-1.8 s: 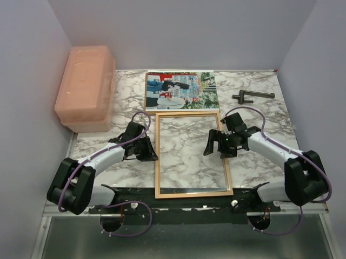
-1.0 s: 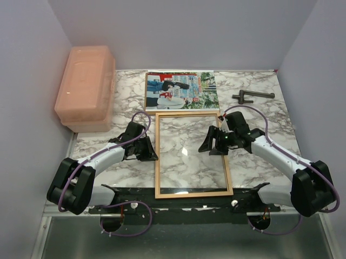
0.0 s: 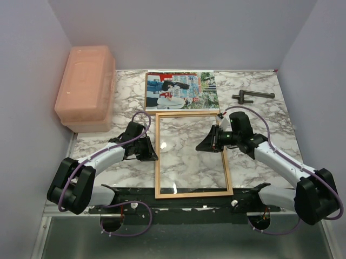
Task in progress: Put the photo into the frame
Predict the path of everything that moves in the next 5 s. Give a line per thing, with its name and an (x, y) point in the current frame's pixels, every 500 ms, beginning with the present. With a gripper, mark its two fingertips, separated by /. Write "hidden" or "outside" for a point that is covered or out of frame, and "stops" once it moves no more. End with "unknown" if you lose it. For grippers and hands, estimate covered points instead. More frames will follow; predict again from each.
robot's right gripper: (196, 148)/(197, 149) (195, 145)/(196, 146) (195, 144)/(195, 145) (195, 143)/(196, 144) (195, 145)/(195, 146) (193, 147)/(194, 147) (196, 148)/(197, 148) (203, 152)/(204, 153) (202, 154)/(206, 155) (197, 153)/(209, 155) (199, 153)/(214, 156)

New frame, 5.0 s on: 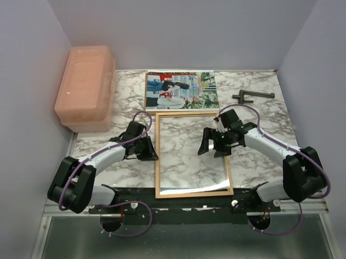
robot's left gripper: (155, 159)/(157, 158) (156, 159)/(157, 158) (156, 158)/(158, 158) (156, 158)/(158, 158) (156, 158)/(158, 158) (156, 158)/(158, 158) (147, 161)/(159, 158) (146, 162)/(158, 159) (151, 160)/(161, 157) (156, 159)/(166, 157) (147, 154)/(162, 151)
robot's right gripper: (199, 153)/(214, 156) (204, 155)/(221, 158) (206, 156)/(224, 159) (206, 158)/(223, 160) (210, 157)/(228, 158) (210, 157)/(228, 159) (218, 152)/(232, 155) (223, 153)/(228, 154) (224, 153)/(228, 154) (223, 153)/(230, 154) (216, 146)/(233, 150)

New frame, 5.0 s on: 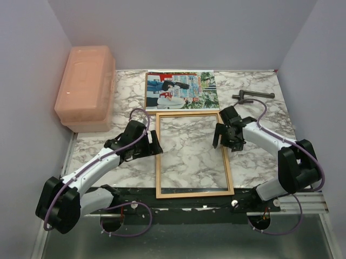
robot's left gripper: (147, 154)/(162, 151) (146, 140)/(162, 137) (143, 129)/(156, 128) (144, 129)/(157, 129) (145, 130)/(158, 130) (145, 131)/(159, 130) (145, 132)/(159, 131) (145, 133)/(159, 132) stops
robot's right gripper: (216, 146)/(233, 150) (214, 120)/(229, 126) (217, 96)/(226, 104) (215, 101)/(218, 104) (215, 100)/(219, 103) (216, 101)/(220, 104) (216, 103)/(220, 107) (212, 102)/(216, 106) (212, 102)/(216, 106) (214, 103)/(218, 107) (215, 104)/(219, 107)

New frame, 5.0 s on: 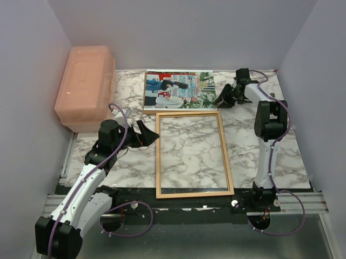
colorful printed photo: (181, 90) (181, 90) (181, 90) (181, 90) (181, 90) (181, 90) (179, 89) (172, 89) (171, 89) (170, 89) (163, 89)
robot's left gripper: (145, 136)/(158, 134) (145, 136)/(158, 135) (145, 136)/(158, 135) (145, 136)/(158, 135) (144, 136)/(158, 135) (144, 136)/(158, 135) (145, 137)/(158, 136) (145, 137)/(158, 136) (140, 137)/(155, 135) (119, 129)/(138, 124) (122, 131)/(140, 127)
robot's right gripper: (215, 104)/(219, 107) (215, 104)/(219, 108) (216, 102)/(219, 105) (213, 102)/(217, 105) (213, 103)/(216, 106) (214, 103)/(218, 106) (214, 103)/(218, 106) (204, 104)/(207, 107) (203, 105)/(206, 108) (205, 106)/(209, 108) (194, 102)/(197, 106)

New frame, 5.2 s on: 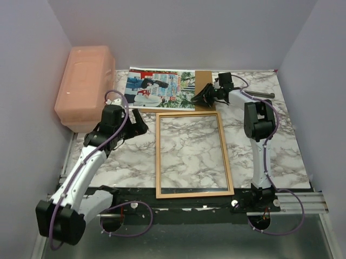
colorful printed photo: (161, 89) (161, 89) (161, 89) (161, 89) (161, 89) (161, 89) (161, 89) (156, 88) (150, 87) (148, 87) (147, 87)
brown backing board: (178, 91) (178, 91) (178, 91) (178, 91) (178, 91) (178, 91) (178, 91) (173, 90) (167, 89) stops
robot's left gripper: (129, 132)/(147, 127) (138, 116)/(153, 109) (137, 101)/(151, 96) (137, 106)/(152, 102) (138, 105)/(153, 101) (137, 110)/(152, 105) (138, 111)/(153, 107) (142, 104)/(156, 99) (147, 113)/(161, 109) (147, 102)/(162, 98) (145, 94)/(160, 91)
robot's right gripper: (192, 100)/(194, 104) (191, 98)/(193, 102) (197, 101)/(203, 106) (206, 100)/(212, 104) (223, 102)/(230, 106) (213, 100)/(223, 106) (210, 101)/(218, 107) (204, 98)/(210, 105) (199, 94)/(202, 102) (190, 94)/(196, 100) (177, 95)/(182, 101)

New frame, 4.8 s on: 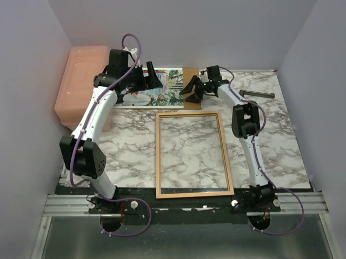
colorful printed photo: (148, 87) (146, 87) (145, 82) (144, 78) (145, 74) (146, 72) (145, 71) (147, 76) (145, 76) (148, 82) (153, 95)
robot's left gripper: (145, 88)/(161, 85) (144, 100)/(160, 97) (140, 104)/(157, 101) (135, 110)/(151, 108) (132, 114)/(149, 110) (132, 111)/(148, 106) (134, 112)/(148, 106) (134, 112)/(148, 106) (133, 115)/(147, 109) (132, 117)/(146, 111) (131, 120)/(146, 115)
robot's right gripper: (179, 95)/(185, 101) (173, 96)/(179, 102) (156, 100)/(162, 107) (154, 98)/(157, 107) (157, 90)/(158, 100) (159, 82)/(160, 92) (158, 73)/(161, 81) (161, 76)/(167, 84) (158, 73)/(162, 81) (159, 87)/(161, 91) (164, 85)/(166, 89)

